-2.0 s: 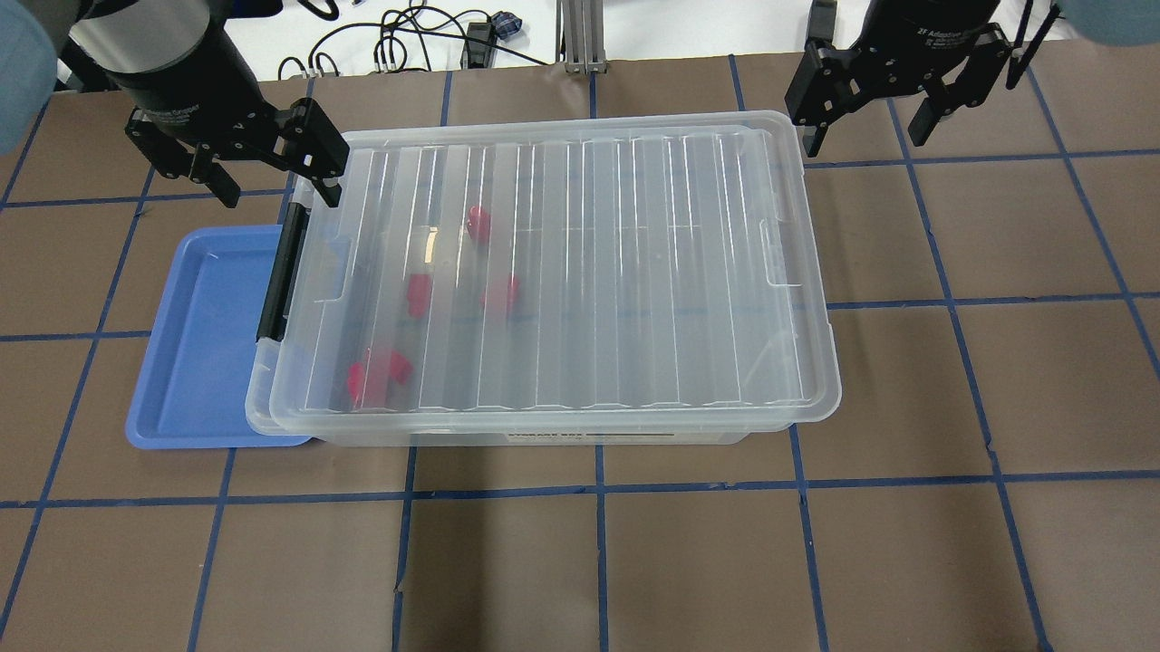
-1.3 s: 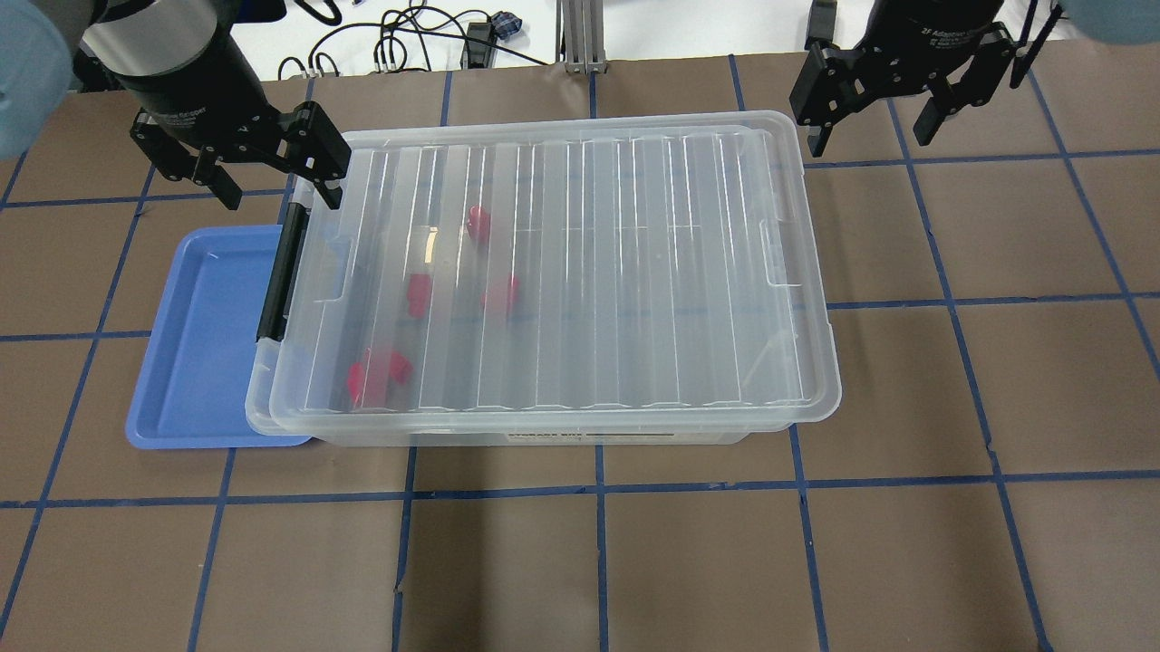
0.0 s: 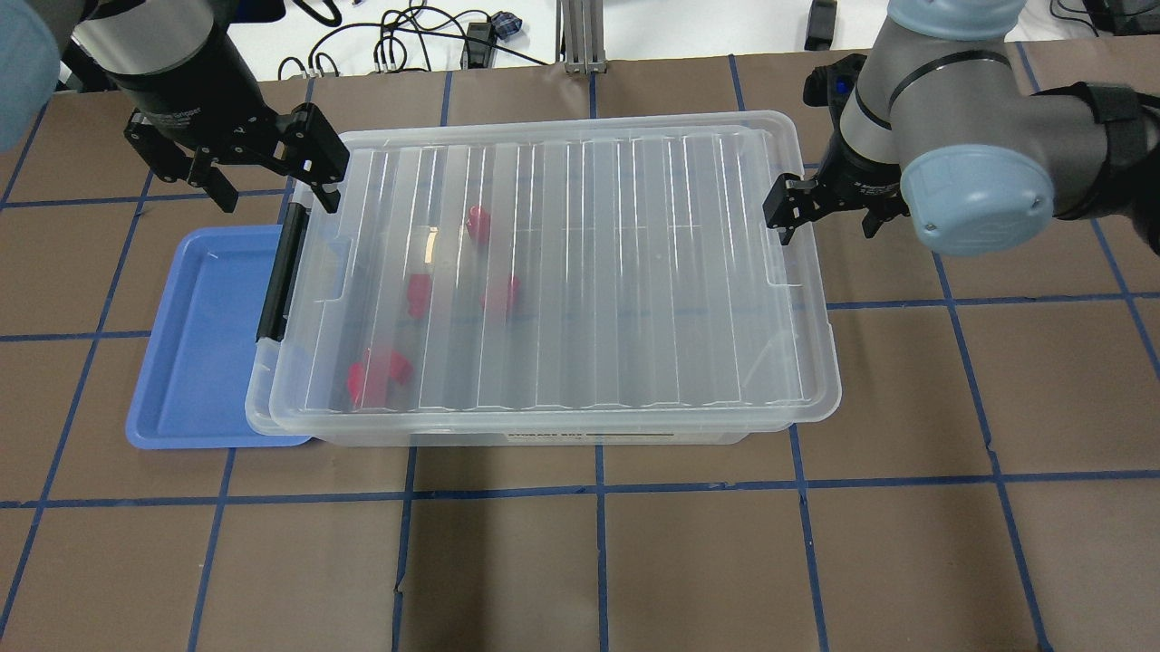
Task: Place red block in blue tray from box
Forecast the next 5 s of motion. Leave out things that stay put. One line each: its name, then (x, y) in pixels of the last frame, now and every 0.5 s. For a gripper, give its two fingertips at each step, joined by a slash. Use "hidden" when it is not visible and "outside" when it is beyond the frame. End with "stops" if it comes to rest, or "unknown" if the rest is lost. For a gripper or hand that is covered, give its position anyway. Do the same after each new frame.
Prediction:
clear plastic box lid: (547, 272) (547, 272) (605, 268) (660, 266) (692, 264) (709, 263) (716, 265) stops
robot's left gripper: (240, 205)/(333, 205) (230, 198)/(326, 199) (247, 206)/(338, 206) (282, 203)/(370, 203) (319, 191)/(401, 192) (346, 183)/(422, 185) (343, 180)/(417, 180) (337, 202)/(408, 198) (357, 231)/(426, 223) (363, 247)/(430, 236) (370, 259)/(436, 245)
robot's right gripper: (787, 235)/(865, 229) (802, 239)/(879, 232) (852, 239)/(933, 232) (896, 238)/(978, 234) (932, 239)/(1015, 237) (945, 237)/(1029, 236) (950, 237)/(1036, 236) (955, 232)/(1042, 232) (950, 180)/(1043, 183) (832, 167)/(929, 174) (805, 185)/(900, 191)

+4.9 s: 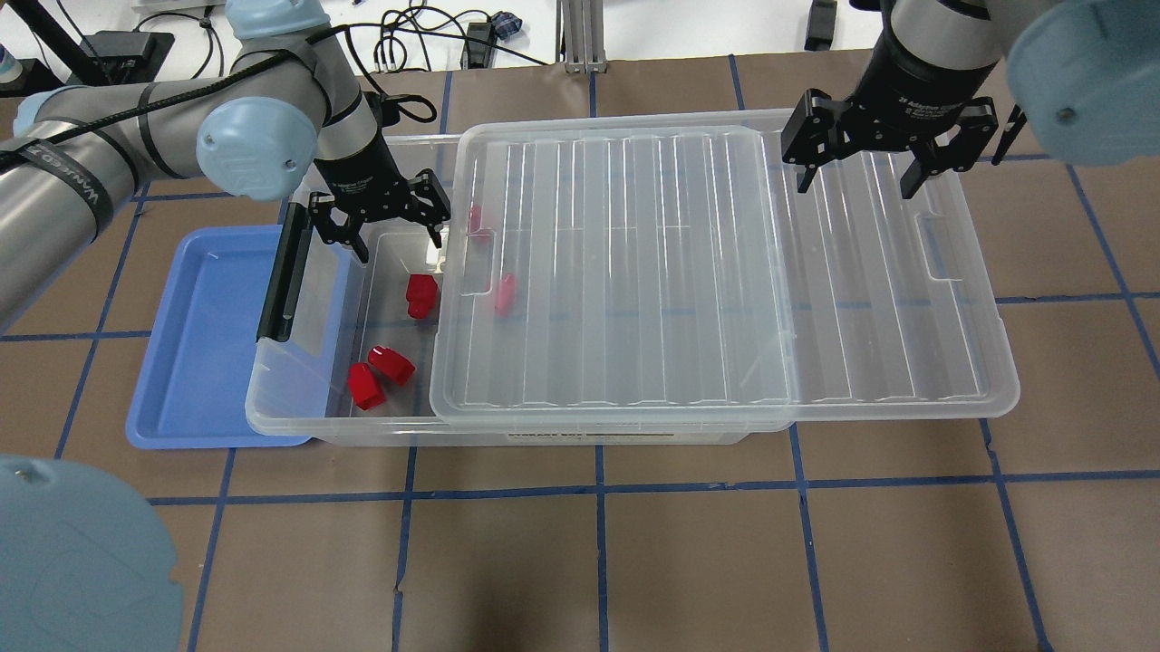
red block: (420, 295) (420, 295) (420, 295) (420, 295) (420, 295) (420, 295) (415, 295) (404, 271) (379, 224) (244, 219) (201, 271)
robot's left gripper: (369, 257)/(436, 243) (372, 264)/(437, 249) (365, 271)/(430, 256) (371, 284)/(433, 272) (374, 295)/(435, 284) (383, 302)/(442, 292) (402, 297)/(437, 292) (401, 276)/(423, 273) (375, 232)/(400, 227) (240, 210)/(265, 202) (185, 275)/(207, 269)
robot's right gripper: (805, 182)/(900, 189) (807, 184)/(902, 190) (809, 185)/(904, 191) (811, 184)/(906, 190) (815, 180)/(910, 185) (868, 163)/(963, 170) (982, 178)/(1080, 186) (1042, 194)/(1137, 198) (1033, 213)/(1121, 214) (1015, 260)/(1094, 260) (1002, 262)/(1081, 264)

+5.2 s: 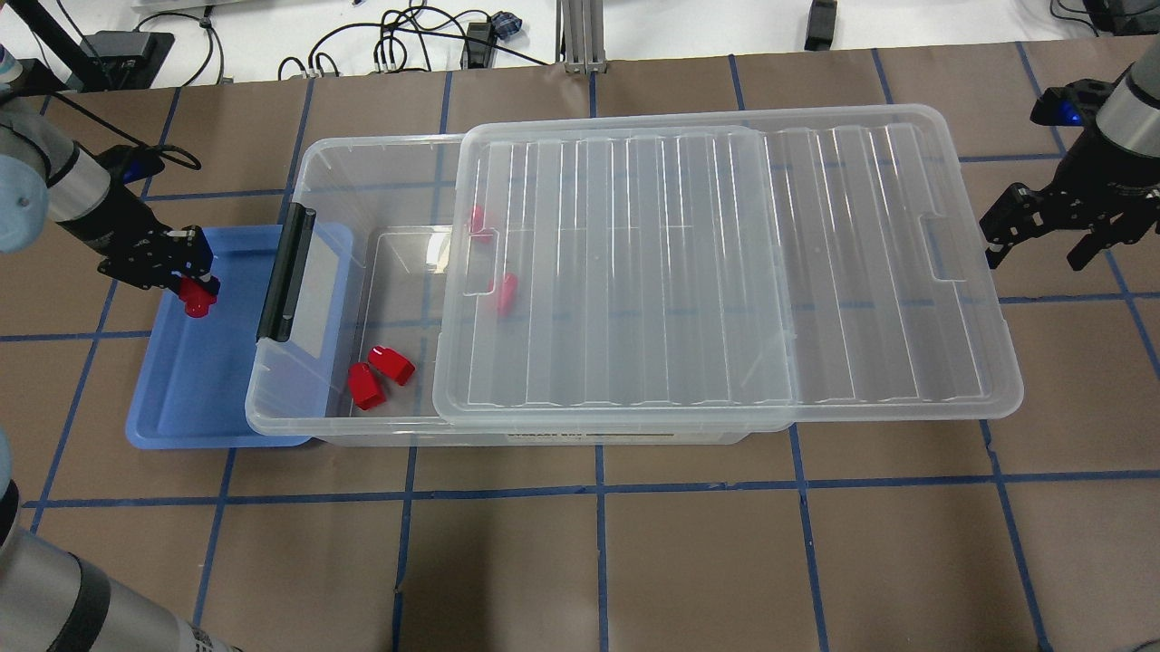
clear plastic box lid: (721, 266) (683, 266) (653, 266) (620, 266) (587, 265) (567, 264) stops
red block: (196, 295) (231, 324) stops
robot's left gripper: (194, 293)/(215, 287) (209, 317)/(240, 309) (169, 288)/(229, 276) (175, 229)/(247, 216) (208, 196)/(294, 188) (238, 189)/(330, 183) (243, 166)/(346, 168) (253, 172)/(357, 174) (221, 169)/(322, 162) (242, 214)/(336, 208) (242, 219)/(336, 213)
robot's right gripper: (992, 261)/(1071, 263) (940, 254)/(1018, 257) (907, 252)/(984, 253) (871, 249)/(948, 250) (836, 246)/(912, 245) (829, 245)/(905, 243) (822, 235)/(899, 233) (854, 187)/(942, 183) (830, 182)/(929, 187) (810, 181)/(911, 186) (809, 183)/(909, 188)

